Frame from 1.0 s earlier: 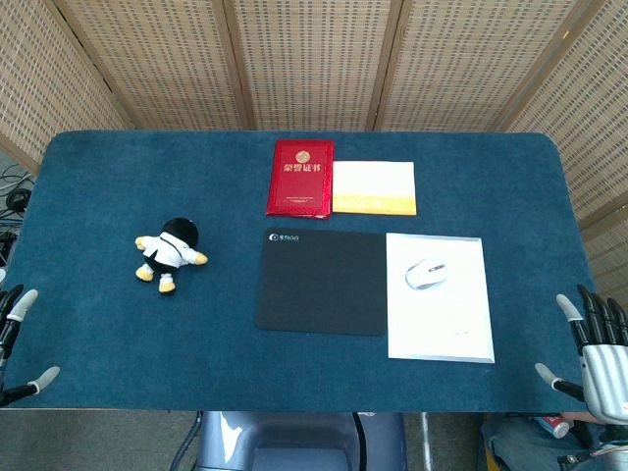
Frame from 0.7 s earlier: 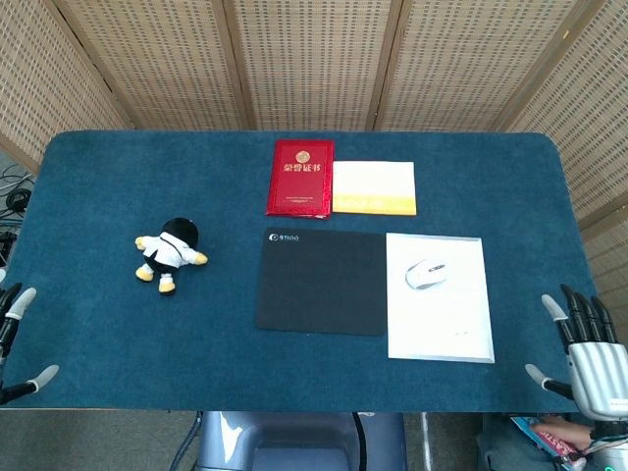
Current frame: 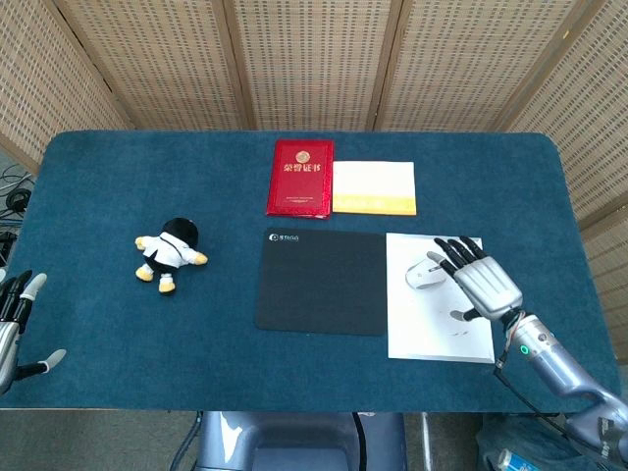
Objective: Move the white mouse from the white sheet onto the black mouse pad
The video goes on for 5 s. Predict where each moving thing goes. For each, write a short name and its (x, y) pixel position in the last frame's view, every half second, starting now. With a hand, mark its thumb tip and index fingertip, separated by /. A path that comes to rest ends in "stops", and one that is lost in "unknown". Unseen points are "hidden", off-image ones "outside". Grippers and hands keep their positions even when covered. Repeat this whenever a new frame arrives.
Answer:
white computer mouse: (427, 274) (427, 274) (427, 274) (424, 272) (380, 276) (310, 297) (307, 288) (323, 277) (332, 274) stops
left robot hand: (63, 352)/(43, 276) (65, 344)/(46, 269) (64, 342)/(44, 267) (65, 341)/(45, 267) (66, 341)/(48, 267) (68, 341)/(52, 267) (63, 338)/(43, 264) (63, 336)/(43, 263) (64, 336)/(45, 263) (65, 337)/(46, 264) (73, 342)/(59, 268)
right robot hand: (452, 314)/(429, 254) (436, 297)/(405, 251) (433, 291)/(409, 257) (428, 284)/(410, 259) (389, 287)/(365, 265) (310, 308)/(289, 301) (306, 300)/(286, 295) (321, 289)/(301, 284) (333, 282)/(315, 274) (347, 272)/(328, 257) (454, 289)/(433, 235)

